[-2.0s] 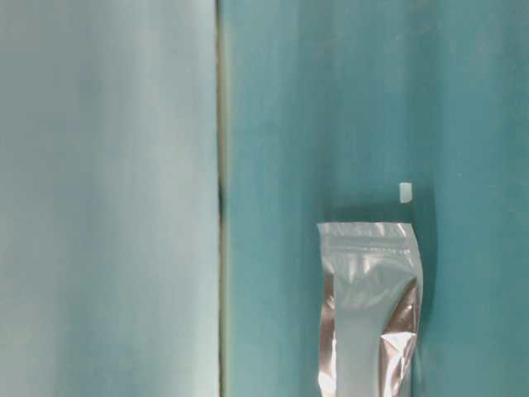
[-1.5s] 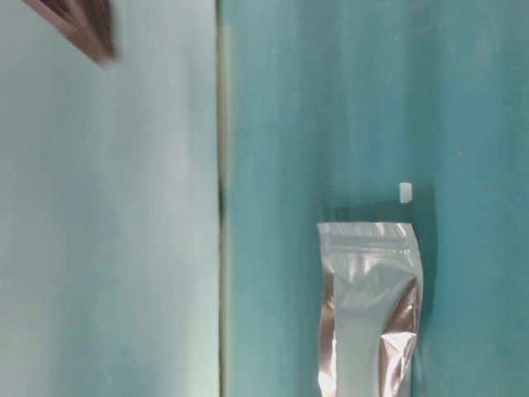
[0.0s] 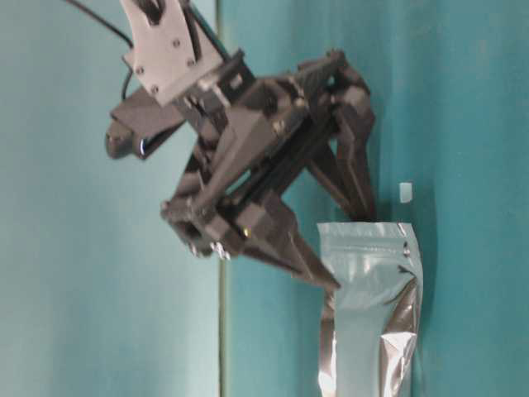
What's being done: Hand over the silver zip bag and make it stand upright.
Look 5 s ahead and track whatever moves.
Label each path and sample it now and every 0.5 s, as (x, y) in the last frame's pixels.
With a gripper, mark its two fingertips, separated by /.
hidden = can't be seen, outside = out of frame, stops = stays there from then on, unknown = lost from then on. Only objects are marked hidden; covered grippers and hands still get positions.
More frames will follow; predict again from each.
silver zip bag: (369, 332) (369, 332) (331, 330) (270, 269) (222, 212) (222, 200) (243, 193) (258, 190) (260, 190) (264, 185) (266, 187)
left gripper: (339, 287)/(372, 241) (350, 286)/(370, 254) (280, 275)/(290, 259) (195, 240)/(198, 233) (142, 212)/(140, 207) (147, 204)/(144, 202) (172, 199)/(169, 197) (193, 197)/(190, 196) (196, 200)/(193, 197) (206, 192)/(202, 191) (209, 196)/(206, 194)
right gripper: outside outside outside outside outside outside outside outside outside (295, 345)/(271, 335) (337, 252)/(310, 250)

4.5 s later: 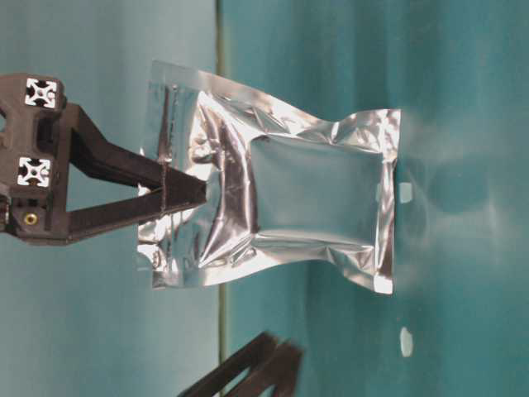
silver zip bag: (264, 185) (266, 187) (267, 186) (267, 186) (266, 187) (265, 188) (264, 190) (265, 193) (266, 197) (268, 201) (268, 201)
left gripper: (206, 192)/(203, 191) (209, 196)/(206, 194) (212, 194)/(208, 193) (212, 194)/(208, 193) (218, 192)/(204, 193) (229, 190)/(196, 194) (240, 188)/(188, 195) (202, 161)/(159, 161) (132, 118)/(117, 104) (62, 76)/(75, 47) (49, 55)/(56, 21)
right gripper: (295, 345)/(271, 335) (337, 251)/(310, 249) (363, 197)/(335, 203) (356, 196)/(343, 200) (353, 197)/(345, 200) (353, 199)/(345, 202) (352, 201)/(345, 204) (353, 203)/(346, 206) (355, 206)/(348, 208) stops

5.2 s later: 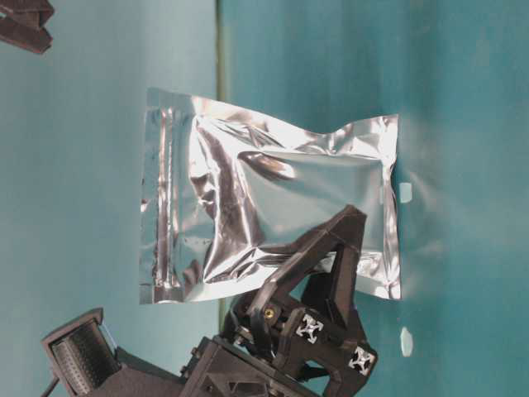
left gripper: (47, 47)/(53, 12) (51, 45)/(58, 10) (53, 44)/(61, 9) (54, 44)/(62, 8) (56, 44)/(63, 7) (58, 43)/(65, 6) (60, 42)/(67, 6) stops

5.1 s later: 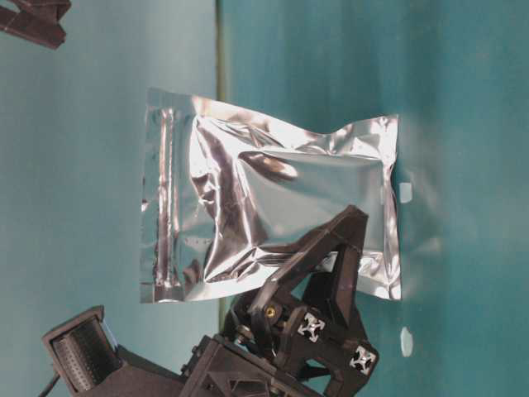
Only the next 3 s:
left gripper: (62, 41)/(70, 4) (62, 41)/(70, 4) (63, 41)/(71, 3) (67, 39)/(76, 1) (69, 37)/(79, 0) (72, 36)/(82, 0) (74, 36)/(84, 0)

